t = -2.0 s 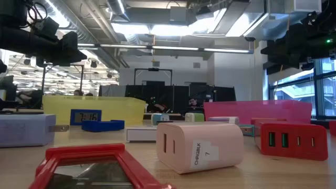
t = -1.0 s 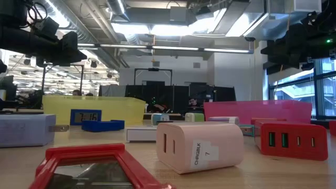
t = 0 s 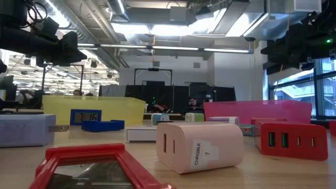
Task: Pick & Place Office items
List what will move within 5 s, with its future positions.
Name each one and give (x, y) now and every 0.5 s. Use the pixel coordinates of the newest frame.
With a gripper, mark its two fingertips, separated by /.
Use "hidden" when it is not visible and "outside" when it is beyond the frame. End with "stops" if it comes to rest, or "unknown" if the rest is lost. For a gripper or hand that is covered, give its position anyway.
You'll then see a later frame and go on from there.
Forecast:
robot's left gripper: (81, 61)/(87, 59) (81, 61)/(87, 59) (81, 61)/(87, 59) (81, 60)/(87, 58) (93, 43)/(95, 38) (96, 44)/(98, 37) (103, 39)/(107, 33) (125, 47)/(129, 40) (120, 65)/(118, 54) (86, 91)/(81, 83) (81, 108)/(77, 109)
robot's right gripper: (261, 51)/(270, 59) (261, 52)/(270, 59) (261, 52)/(270, 59) (261, 51)/(270, 59) (261, 50)/(269, 59) (261, 45)/(267, 60) (261, 42)/(265, 59) (261, 43)/(265, 60) stops

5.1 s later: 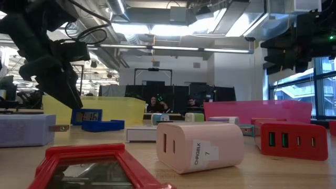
blue digital clock: (87, 117) (87, 118) (87, 118) (102, 99) (117, 80) (138, 66) (164, 55) (190, 45) (198, 37) (203, 31) (207, 25)
robot's left gripper: (82, 108)/(78, 109) (80, 110)/(76, 112) (83, 113)/(79, 116) (81, 115)/(79, 116) (99, 99)/(98, 98) (128, 54)/(128, 52) (137, 48)/(137, 45) (182, 49)/(184, 47) (198, 34)/(200, 31) (201, 30)/(202, 26) (201, 29)/(202, 26)
robot's right gripper: (261, 45)/(265, 58) (261, 45)/(265, 58) (261, 45)/(265, 58) (261, 45)/(265, 58) (261, 45)/(265, 58) (261, 41)/(266, 51) (272, 19)/(262, 39) (267, 16)/(260, 37) (247, 17)/(241, 32) (221, 2)/(215, 16) (206, 3)/(203, 18)

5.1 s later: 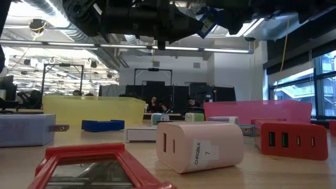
blue digital clock: (208, 24) (208, 24) (211, 33) (224, 75) (242, 103) hidden hidden hidden hidden hidden hidden
robot's left gripper: (201, 29)/(202, 26) (201, 29)/(202, 26) (199, 31)/(203, 25) (183, 49)/(191, 46) (181, 58)/(189, 56) (164, 72)/(170, 69) (148, 91)/(155, 87) (159, 104)/(169, 105) (158, 109)/(168, 113) (168, 102)/(159, 110) (170, 103)/(161, 109)
robot's right gripper: (205, 4)/(203, 17) (204, 9)/(203, 14) (202, 18)/(202, 21) (218, 69)/(220, 70) (237, 98)/(240, 98) (238, 106)/(242, 105) (232, 102)/(241, 101) (230, 100)/(240, 98) stops

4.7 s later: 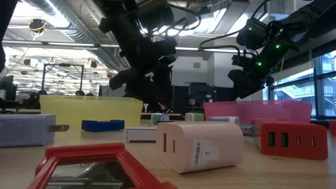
white and blue charger: (160, 119) (160, 119) (162, 118) (163, 99) (140, 71) (99, 80) hidden hidden hidden hidden hidden
robot's left gripper: (171, 99)/(158, 109) (168, 115)/(157, 121) (166, 120)/(158, 125) (175, 101)/(175, 103) (145, 60)/(148, 59) (99, 83)/(102, 85) (99, 104)/(104, 105) (91, 113)/(96, 115) (92, 113)/(96, 114) (98, 106)/(104, 108) (128, 78)/(133, 78)
robot's right gripper: (230, 100)/(240, 98) (230, 100)/(240, 98) (230, 100)/(240, 98) (230, 100)/(240, 98) (228, 98)/(238, 96) (228, 97)/(238, 97) (228, 97)/(237, 97) (227, 96)/(236, 96) (227, 96)/(236, 96) (227, 96)/(236, 96) (218, 91)/(225, 93)

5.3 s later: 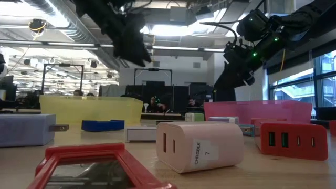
white and green charger: (195, 119) (195, 119) (195, 119) (195, 118) (195, 117) (196, 115) (191, 70) (164, 53) (122, 62) (92, 92) hidden
robot's left gripper: (146, 66)/(151, 62) (177, 70)/(185, 66) (191, 100)/(199, 102) (192, 117)/(202, 120) (193, 117)/(201, 120) (194, 114)/(201, 115) (192, 66)/(198, 63) (161, 51)/(168, 51) (119, 59)/(125, 62) (88, 94)/(94, 98) (88, 103)/(94, 106)

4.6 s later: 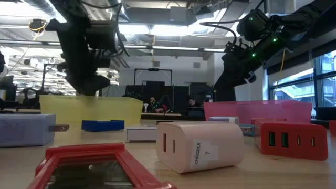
small red charger: (268, 124) (268, 124) (268, 124) (268, 124) (268, 124) (268, 124) (268, 124) (268, 124) (268, 124) (266, 122) (257, 114)
robot's left gripper: (86, 98)/(92, 103) (89, 103)/(95, 106) (89, 102)/(97, 107) (113, 87)/(120, 89) (116, 84)/(123, 87) (116, 84)/(123, 86) (116, 84)/(123, 86) (117, 83)/(123, 85) (117, 82)/(123, 84) (117, 81)/(123, 83) (129, 76)/(136, 76)
robot's right gripper: (214, 87)/(221, 89) (214, 87)/(221, 89) (214, 87)/(221, 89) (212, 85)/(218, 88) (225, 75)/(219, 86) (239, 85)/(237, 99) (244, 85)/(250, 96) (256, 109)/(260, 109) (262, 125)/(265, 120) (267, 131)/(268, 126) (254, 117)/(253, 113)

